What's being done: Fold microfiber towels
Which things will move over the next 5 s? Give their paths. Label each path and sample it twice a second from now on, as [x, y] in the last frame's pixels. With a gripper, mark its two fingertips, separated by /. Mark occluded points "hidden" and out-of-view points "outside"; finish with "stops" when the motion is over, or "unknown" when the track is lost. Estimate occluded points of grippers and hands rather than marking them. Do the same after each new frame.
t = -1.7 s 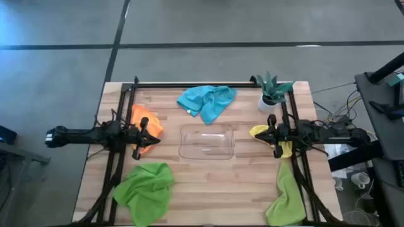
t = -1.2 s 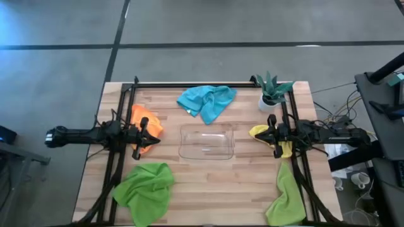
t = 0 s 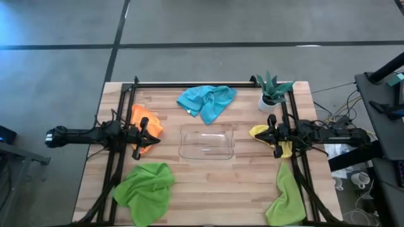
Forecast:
clear plastic container: [206, 142] [206, 142] [206, 142] [206, 142] [206, 142] [206, 142] [206, 142] [206, 142] [206, 142] [208, 134] [209, 125]
robot's right gripper: [254, 137]/[254, 137] [255, 135]/[255, 135] [255, 124]/[255, 124] [249, 120]/[249, 120] [214, 129]/[215, 126] [219, 128]/[221, 118] [217, 143]/[217, 132] [203, 167]/[203, 157] [201, 162]/[201, 155] [206, 153]/[206, 153] [206, 140]/[206, 140]

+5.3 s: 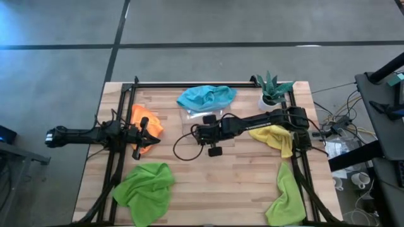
light green towel: [287, 199] [287, 199] [287, 199] [287, 199] [287, 199] [287, 199] [287, 199] [287, 199] [286, 199] [274, 194] [234, 186]
robot's right gripper: [206, 137]/[206, 136] [200, 139]/[200, 132] [196, 169]/[194, 160] [213, 193]/[211, 184] [218, 192]/[215, 183] [232, 199]/[229, 191] [261, 219]/[259, 211] [264, 220]/[268, 213] [271, 218]/[275, 212] [254, 201]/[254, 201] [212, 186]/[212, 186]

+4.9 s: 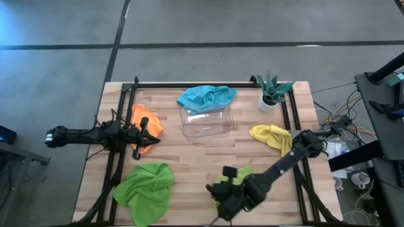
light green towel: [235, 186] [229, 184] [223, 182] [220, 181] [217, 180] [215, 180] [214, 179] [207, 178] [199, 169] [201, 154] [201, 152]
robot's left gripper: [162, 142]/[162, 142] [162, 142]/[162, 142] [162, 142]/[162, 142] [162, 142]/[162, 142] [162, 142]/[162, 142] [162, 142]/[162, 142] [162, 142]/[162, 142] [162, 142]/[162, 142] [159, 144]/[159, 144] [173, 151]/[173, 151] [185, 153]/[184, 160]
robot's right gripper: [216, 189]/[216, 189] [207, 178]/[207, 178] [207, 178]/[207, 178] [207, 177]/[207, 177] [203, 178]/[203, 178] [201, 178]/[201, 178] [200, 178]/[200, 178] [189, 176]/[189, 176] [190, 161]/[190, 161] [189, 139]/[189, 139] [191, 136]/[191, 136]

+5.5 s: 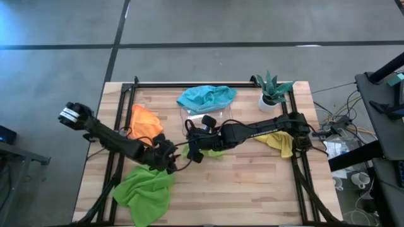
light green towel: [201, 149] [202, 149] [202, 149] [202, 149] [203, 149] [203, 149] [203, 149] [203, 150] [200, 159] [194, 168] [191, 173]
robot's left gripper: [178, 148]/[180, 153] [179, 142]/[183, 148] [180, 143]/[184, 148] [178, 138]/[184, 146] [179, 141]/[184, 150] [192, 152]/[195, 162] [197, 148]/[202, 156] [198, 150]/[199, 151] [189, 157]/[189, 157] [178, 153]/[178, 153] [179, 155]/[179, 155]
robot's right gripper: [192, 136]/[192, 136] [193, 138]/[193, 138] [193, 138]/[193, 138] [192, 138]/[192, 138] [190, 138]/[190, 138] [190, 138]/[190, 138] [190, 138]/[190, 138] [195, 141]/[195, 141] [198, 154]/[198, 152] [207, 164]/[209, 158] [211, 163]/[214, 157]

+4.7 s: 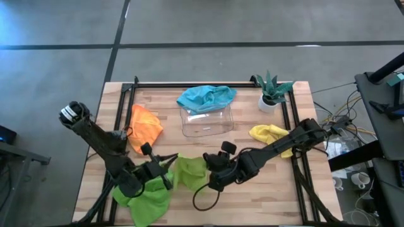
robot's right gripper: [211, 166]/[213, 159] [208, 154]/[211, 147] [206, 167]/[210, 161] [198, 165]/[200, 158] [205, 171]/[207, 165] [193, 190]/[194, 183] [216, 168]/[217, 163] [207, 171]/[210, 165] [203, 163]/[209, 157] [210, 157]/[210, 157] [213, 155]/[213, 154]

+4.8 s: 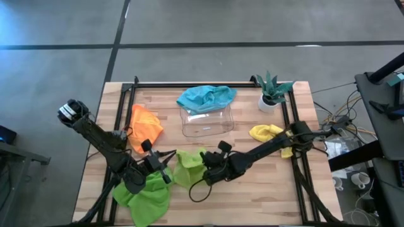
light green towel: [191, 168] [209, 171] [218, 180] [215, 168] [212, 163] [213, 169] [215, 179] [216, 195] [216, 179] [216, 172] [216, 177]
robot's left gripper: [177, 150]/[177, 150] [184, 161]/[184, 161] [184, 170]/[184, 170] [182, 152]/[182, 152] [182, 148]/[182, 148] [189, 160]/[189, 160] [192, 186]/[192, 186] [189, 189]/[189, 189] [187, 152]/[187, 152] [187, 156]/[187, 156] [186, 165]/[186, 165]
robot's right gripper: [209, 157]/[209, 157] [231, 160]/[231, 160] [248, 166]/[248, 166] [238, 143]/[238, 143] [235, 140]/[235, 140] [232, 146]/[232, 146] [237, 176]/[237, 176] [242, 183]/[242, 183] [239, 155]/[239, 155] [240, 158]/[240, 158] [241, 174]/[241, 174]

